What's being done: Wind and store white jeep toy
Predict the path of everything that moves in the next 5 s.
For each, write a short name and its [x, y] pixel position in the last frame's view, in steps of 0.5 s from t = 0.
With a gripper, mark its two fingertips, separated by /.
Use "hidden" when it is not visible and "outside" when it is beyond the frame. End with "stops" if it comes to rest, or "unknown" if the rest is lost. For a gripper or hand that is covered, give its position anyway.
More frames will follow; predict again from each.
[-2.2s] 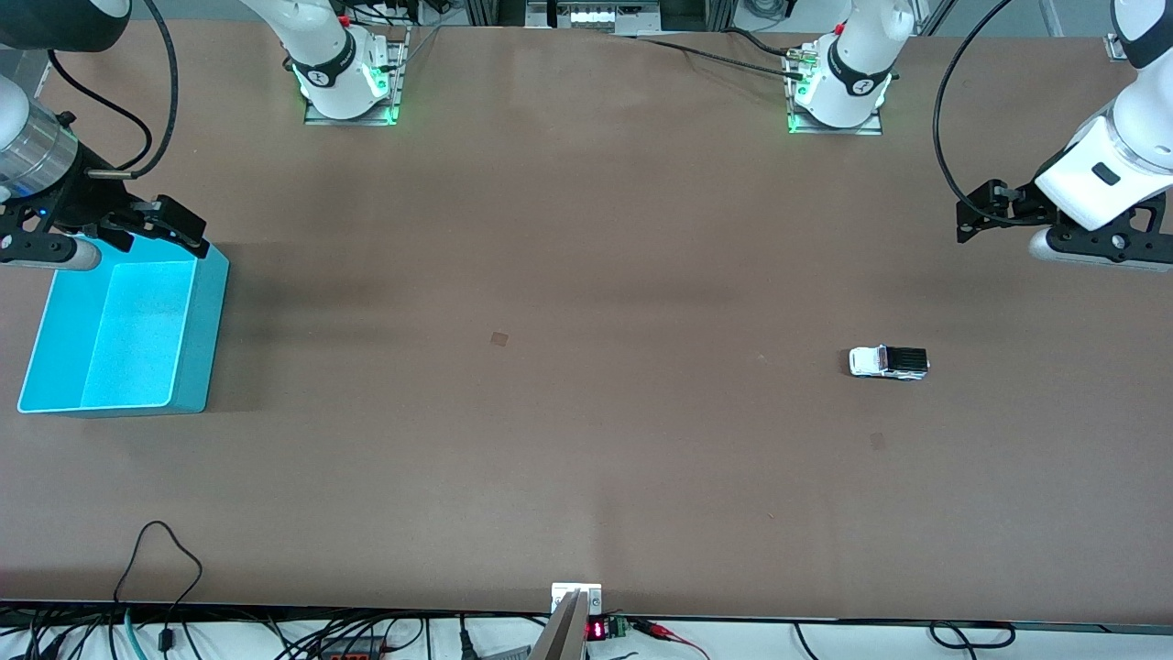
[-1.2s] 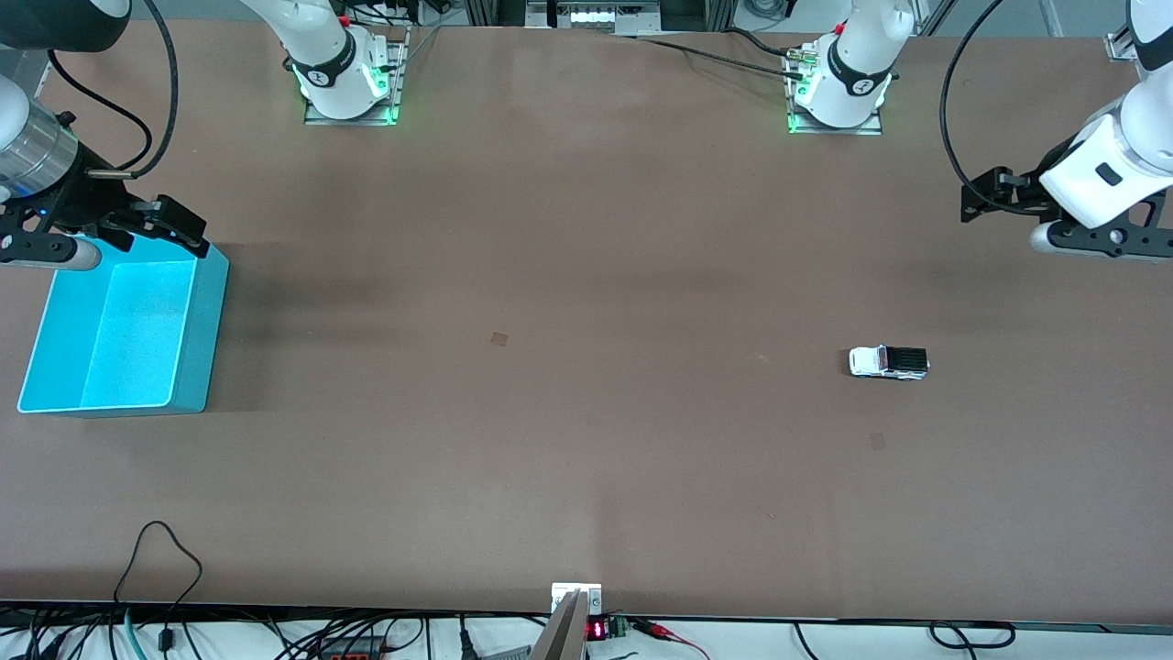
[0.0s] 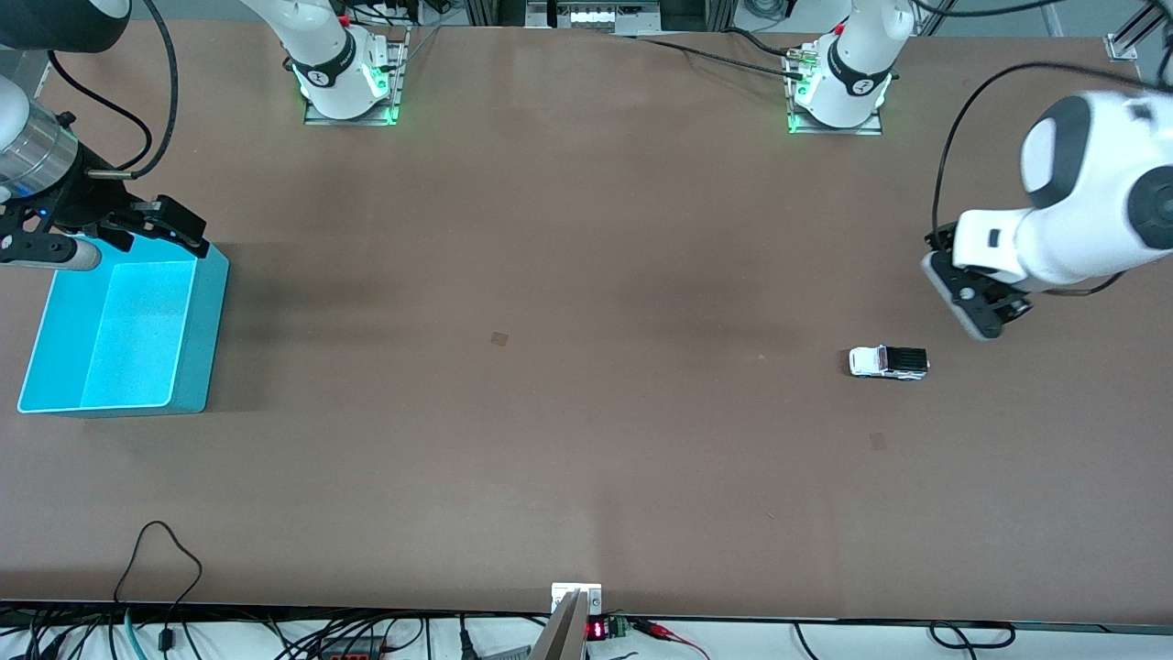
white jeep toy: [889, 363] [889, 363] [889, 363] [891, 363] [896, 362] [902, 361] [940, 360] [989, 359] [975, 359] [961, 359] [942, 359]
robot's left gripper: [929, 259]/[965, 307] [920, 307]/[935, 357] [909, 332]/[916, 380] [898, 337]/[904, 381] [894, 347]/[897, 372] [897, 347]/[900, 372] [956, 349]/[960, 373] [999, 348]/[1003, 372] [1004, 348]/[1008, 372] [990, 339]/[996, 384] [996, 331]/[997, 382]

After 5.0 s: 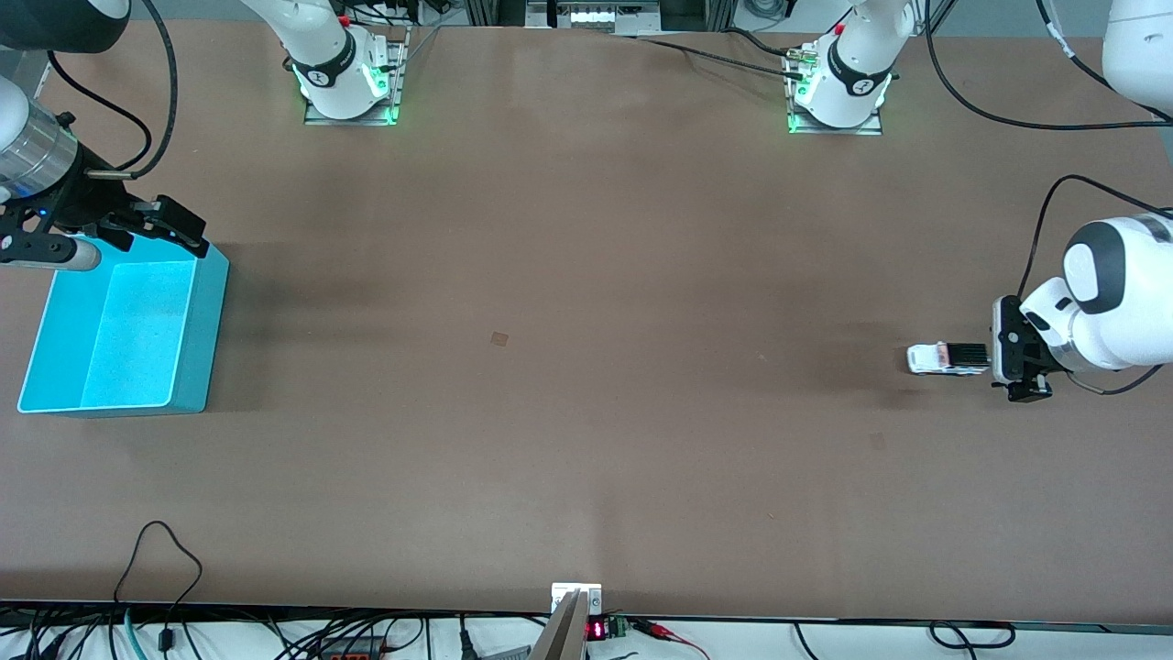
white jeep toy: [948, 359] [861, 356] [752, 353] [635, 349] [527, 346] [419, 343] [355, 340] [329, 339] stops
robot's left gripper: [995, 332]/[997, 382] [985, 303]/[994, 358] [976, 277]/[1016, 327] [973, 244]/[1041, 269] [997, 230]/[1071, 231] [996, 230]/[1067, 229] [992, 226]/[1064, 231] [991, 217]/[1064, 223] stops
robot's right gripper: [132, 245]/[201, 251] [132, 245]/[201, 251] [132, 245]/[201, 251] [132, 245]/[201, 250] [132, 245]/[201, 250] [132, 245]/[201, 250] [131, 245]/[200, 250] [141, 245]/[209, 251] [179, 282]/[241, 264] [239, 337]/[272, 289] [276, 353]/[292, 304]

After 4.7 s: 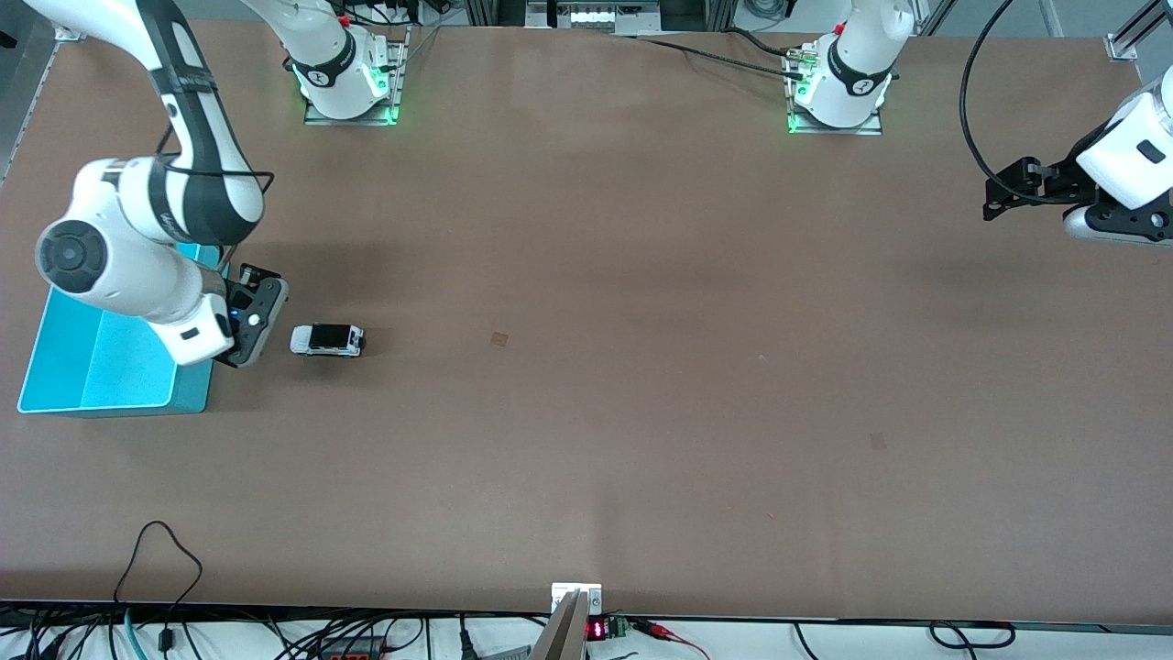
white jeep toy: [328, 339] [328, 339] [328, 339] [326, 345] [314, 343] [277, 338] [220, 329] [170, 320] [136, 311] [132, 303] [139, 302]
robot's right gripper: [256, 349]/[279, 300] [286, 356]/[301, 309] [307, 362]/[321, 317] [316, 359]/[325, 329] [314, 356]/[322, 333] [255, 349]/[272, 326] [197, 331]/[222, 317] [155, 329]/[184, 322] [111, 308]/[140, 305] [116, 302]/[142, 301] [123, 298]/[149, 297]

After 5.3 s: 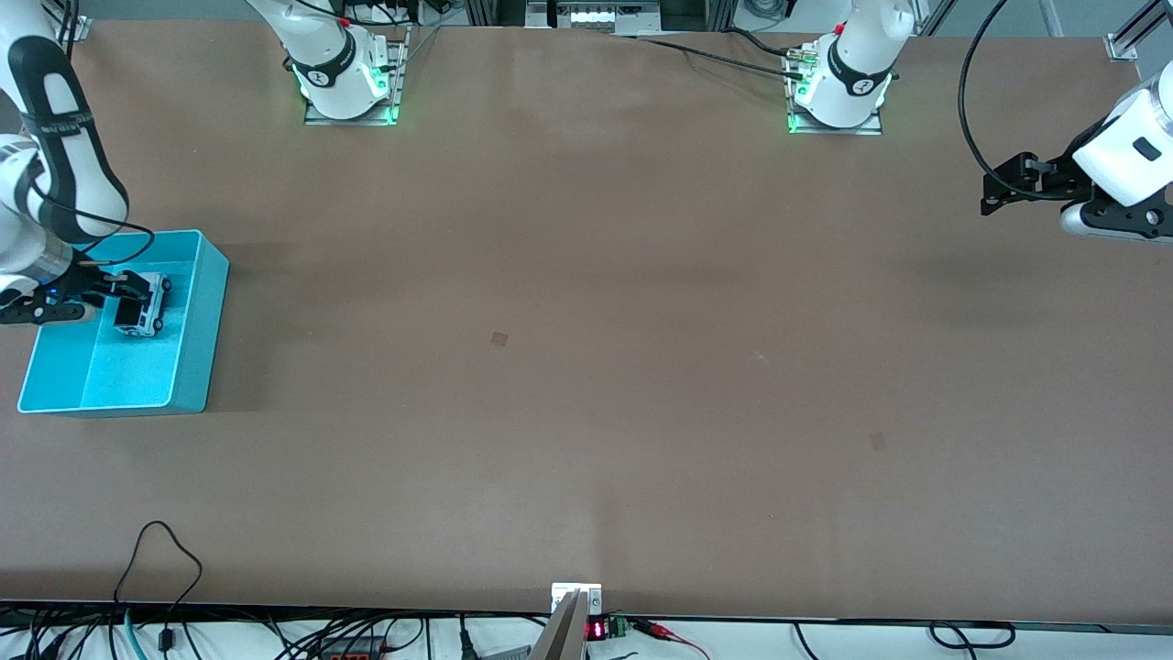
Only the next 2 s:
robot's right gripper: [103, 303]/[146, 300] [52, 308]/[115, 296] [60, 311]/[130, 301] [94, 288]/[163, 289] [64, 238]/[137, 239]

